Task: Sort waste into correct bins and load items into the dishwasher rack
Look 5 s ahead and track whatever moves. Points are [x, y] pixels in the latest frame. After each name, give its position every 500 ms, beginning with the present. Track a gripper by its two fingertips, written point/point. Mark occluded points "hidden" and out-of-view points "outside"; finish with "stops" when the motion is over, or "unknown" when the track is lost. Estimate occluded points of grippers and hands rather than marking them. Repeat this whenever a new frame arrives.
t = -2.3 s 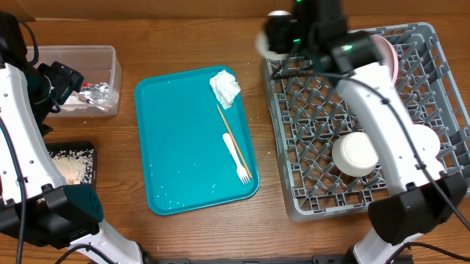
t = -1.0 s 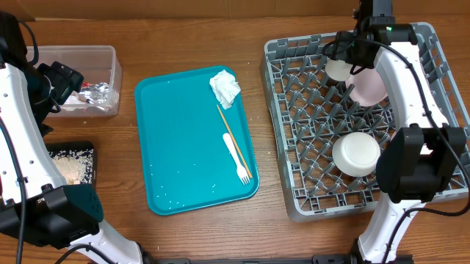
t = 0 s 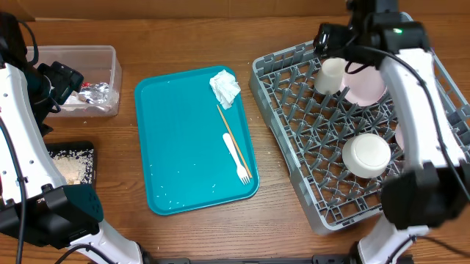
wooden chopstick: [234, 142] [234, 142] [234, 142] [234, 142] [234, 142] [234, 142] [234, 143] [234, 145] [234, 148] [248, 135] [285, 103]
robot's right gripper: [314, 41]/[349, 48] [245, 61]/[279, 56] [208, 95]/[234, 85] [217, 137]/[242, 127] [210, 132]/[231, 125] [213, 130]/[232, 123] [217, 129]/[230, 125] [226, 132]/[232, 129] [230, 136]/[231, 136] [228, 126]/[228, 126] [281, 85]/[281, 85]

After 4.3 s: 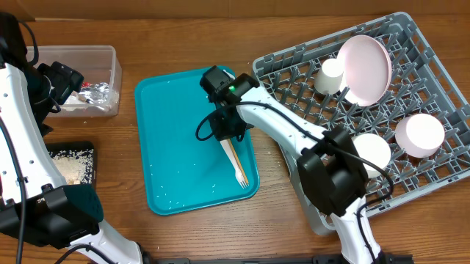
wooden chopstick: [233, 148] [270, 116] [294, 99] [295, 104] hidden hidden hidden hidden hidden hidden hidden
white plastic fork: [234, 163] [234, 163] [234, 163] [234, 163] [234, 163] [234, 163] [234, 163] [234, 163] [234, 163] [234, 165] [260, 128]
robot's right gripper: [227, 134]/[227, 134] [254, 98]/[254, 98] [292, 84]/[292, 84] [279, 96]/[295, 89] [267, 99]/[287, 92] [219, 137]/[249, 119] [228, 164]/[252, 151] [215, 170]/[239, 157] [223, 170]/[241, 160] [230, 167]/[236, 164] [232, 159]/[233, 159]

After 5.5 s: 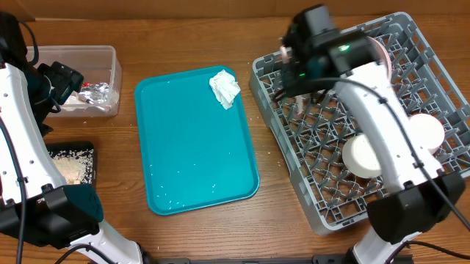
white plastic fork: [292, 81] [284, 75] [275, 68] [272, 65] stops
robot's left gripper: [53, 129]/[78, 92] [53, 129]/[78, 92] [53, 129]/[78, 92] [53, 129]/[78, 92] [53, 129]/[78, 92] [53, 129]/[78, 92] [53, 129]/[78, 92] [53, 129]/[78, 92] [54, 128]/[80, 92] [113, 93]/[139, 62] [195, 71]/[228, 52]
robot's right gripper: [291, 85]/[291, 85] [278, 96]/[300, 87] [270, 96]/[302, 88] [247, 103]/[280, 96] [203, 128]/[235, 113] [259, 87]/[299, 85] [333, 66]/[374, 76] stops

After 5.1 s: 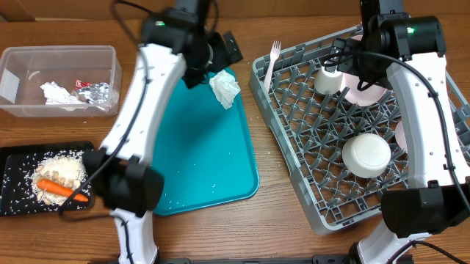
crumpled white napkin: [225, 89] [225, 89] [222, 90] [209, 77] hidden hidden [70, 88] hidden [70, 89] stops
robot's left gripper: [205, 79]/[237, 59] [207, 99]/[234, 80] [214, 107]/[234, 94] [213, 86]/[213, 86] [139, 48]/[139, 48] [65, 77]/[74, 65] [46, 99]/[69, 70] [132, 47]/[159, 23] [169, 95]/[210, 82] [158, 133]/[197, 122] [161, 125]/[199, 114]
robot's right gripper: [333, 66]/[374, 76] [333, 66]/[374, 76] [333, 66]/[374, 76] [333, 66]/[374, 76] [333, 66]/[374, 76] [333, 66]/[374, 76] [333, 66]/[374, 76] [333, 66]/[374, 76] [333, 60]/[373, 71] [310, 22]/[343, 33] [282, 29]/[282, 29]

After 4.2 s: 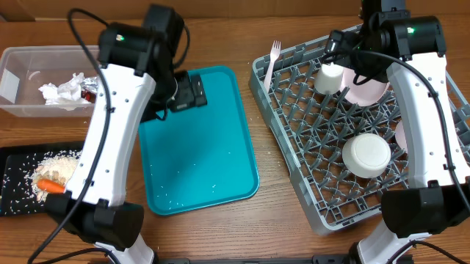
white cup: [330, 76] [330, 76] [330, 76] [328, 78] [324, 82] [320, 86] stops
white plastic fork: [272, 65] [272, 65] [272, 65] [272, 72] [273, 82] [274, 92] stops
pink plate: [363, 70] [363, 70] [363, 70] [361, 71] [357, 72] [353, 73] stops
white bowl: [366, 155] [366, 155] [366, 155] [370, 155] [375, 154] [380, 153] stops
pink bowl: [419, 136] [419, 136] [419, 136] [420, 132] [421, 126] [422, 120] hidden hidden hidden hidden [422, 120]
robot's left gripper: [157, 117]/[198, 105] [159, 130]/[198, 119] [161, 125]/[199, 114] stops
robot's right gripper: [327, 56]/[366, 68] [304, 19]/[308, 20] [284, 25]/[284, 25] [278, 34]/[278, 34] [295, 57]/[295, 57] [311, 24]/[336, 24] [325, 16]/[373, 25] [347, 111]/[395, 119] [338, 120]/[385, 127] [333, 113]/[378, 117] [321, 143]/[357, 141]

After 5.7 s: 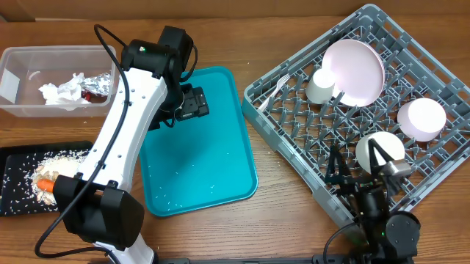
robot's left gripper: [160, 126]/[198, 115] [160, 126]/[198, 115] [160, 126]/[198, 115] [160, 126]/[198, 115] [160, 126]/[198, 115] [148, 112]/[188, 99] [156, 116]/[194, 112] [129, 157]/[168, 156] [139, 175]/[175, 174] stops
robot's right gripper: [334, 145]/[370, 140] [350, 142]/[387, 141] [342, 147]/[377, 149] stops

